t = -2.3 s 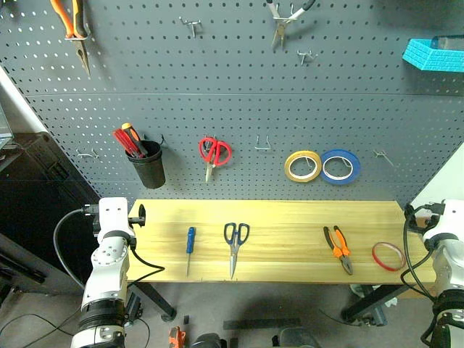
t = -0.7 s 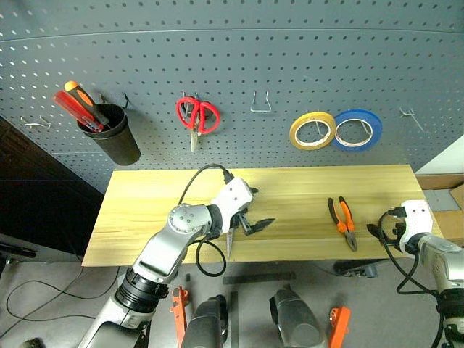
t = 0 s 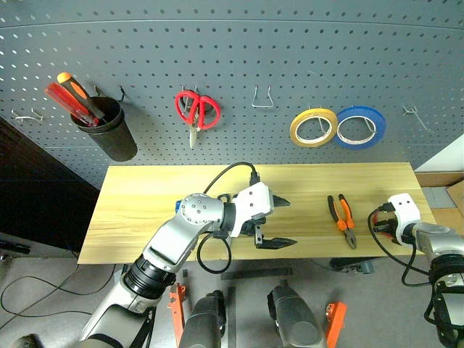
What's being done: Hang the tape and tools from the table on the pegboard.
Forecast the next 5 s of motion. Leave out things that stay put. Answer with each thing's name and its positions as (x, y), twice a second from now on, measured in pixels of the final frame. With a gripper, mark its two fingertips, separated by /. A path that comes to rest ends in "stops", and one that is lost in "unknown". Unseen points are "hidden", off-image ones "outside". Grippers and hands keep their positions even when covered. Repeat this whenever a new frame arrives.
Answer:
red tape roll: (392, 226) (410, 176) (410, 132) (399, 113) (393, 113) (386, 110) (381, 110) (372, 108) (374, 110) stops
orange and black pliers: (342, 220) (337, 215) (337, 214) (336, 213) (336, 213) (333, 212) (333, 209) (325, 197) (279, 111) (236, 48) (226, 49)
blue-handled scissors: (231, 220) (224, 221) (223, 221) (222, 220) (222, 220) (220, 221) (218, 221) stops
blue screwdriver: (178, 225) (173, 228) (173, 228) hidden (173, 228) (170, 229) (168, 230) stops
left gripper: (291, 204)/(297, 242) (299, 191)/(307, 231) (308, 167)/(321, 205) (288, 158)/(303, 193) (263, 165)/(274, 198) (257, 173)/(265, 205) (259, 174)/(267, 206) (237, 174)/(251, 202) (193, 159)/(219, 180) (175, 144)/(206, 162) (176, 141)/(207, 159)
right gripper: (374, 227)/(389, 220) (387, 184)/(394, 181) (387, 140)/(394, 137) (373, 157)/(397, 152) (340, 202)/(370, 196) (326, 218)/(347, 213) (330, 214)/(341, 211) (324, 204)/(333, 201) (275, 125)/(295, 112) (225, 59)/(248, 46) (217, 60)/(240, 46)

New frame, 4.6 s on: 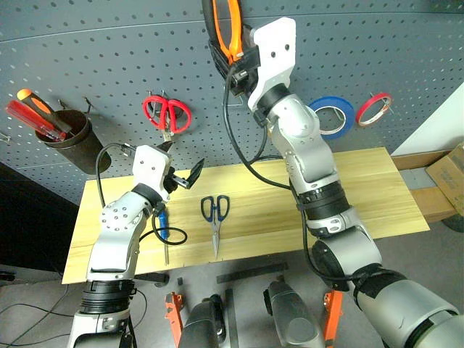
red tape roll: (374, 109) (377, 110) (379, 111) (384, 114) (388, 115) (392, 116) (392, 116) (392, 116) (393, 117) (395, 118) (398, 119)
orange and black pliers: (228, 38) (226, 52) (231, 72) (241, 80) (244, 80) (249, 80) (248, 79) (250, 80) (250, 80) (254, 80) (257, 80)
blue-handled scissors: (215, 220) (216, 220) (218, 220) (222, 218) (223, 218) (225, 217) (223, 217) (220, 212) (212, 205) (200, 166) (196, 142)
blue screwdriver: (165, 232) (166, 231) (168, 230) (171, 228) hidden (174, 225) (173, 225) (174, 225) (173, 225) (175, 225) (177, 224)
left gripper: (173, 141)/(204, 159) (177, 141)/(208, 159) (180, 140)/(212, 159) (183, 141)/(214, 159) (190, 189)/(220, 199) (203, 229)/(227, 231) (216, 224)/(229, 224) (215, 220)/(222, 220) (206, 215)/(213, 216) (197, 179)/(204, 183) (195, 157)/(202, 160)
right gripper: (215, 47)/(239, 35) (217, 63)/(241, 49) (223, 83)/(246, 69) (233, 117)/(265, 106) (238, 163)/(265, 138) (248, 212)/(263, 181) (254, 225)/(267, 191) (283, 214)/(298, 186) (284, 209)/(300, 180) (288, 204)/(302, 171) (288, 194)/(302, 159)

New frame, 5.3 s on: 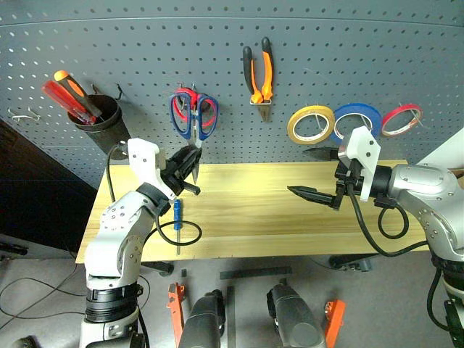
red tape roll: (400, 120) (400, 120) (398, 120) (401, 121) (403, 121) (403, 121) (403, 122) (402, 124) (398, 127) (391, 132) (387, 139)
orange and black pliers: (259, 80) (259, 80) (257, 80) (261, 80) (262, 80) (262, 80) (263, 81) (263, 82) (262, 87) (260, 94) (260, 102)
blue-handled scissors: (194, 129) (193, 130) (191, 126) (194, 126) (196, 126) (197, 126) (198, 126) (198, 127) (200, 129) (201, 135) (203, 140)
blue screwdriver: (178, 223) (178, 223) (176, 223) (178, 222) (179, 222) (180, 222) (145, 163) (96, 83) (79, 57) (112, 109) (118, 136)
left gripper: (194, 145)/(202, 149) (193, 146)/(200, 149) (169, 186)/(198, 190) (164, 209)/(190, 212) (169, 215)/(186, 216) (178, 213)/(186, 214) (141, 150)/(149, 151) (86, 64)/(97, 62) (71, 45)/(82, 42) (65, 59)/(97, 58) (130, 38)/(180, 57)
right gripper: (287, 187)/(302, 151) (280, 166)/(298, 128) (274, 173)/(294, 140) (260, 193)/(279, 164) (253, 202)/(271, 173) (254, 202)/(271, 170) (251, 194)/(266, 157) (251, 183)/(264, 143) (248, 175)/(260, 132) (245, 173)/(255, 130) (275, 162)/(290, 123)

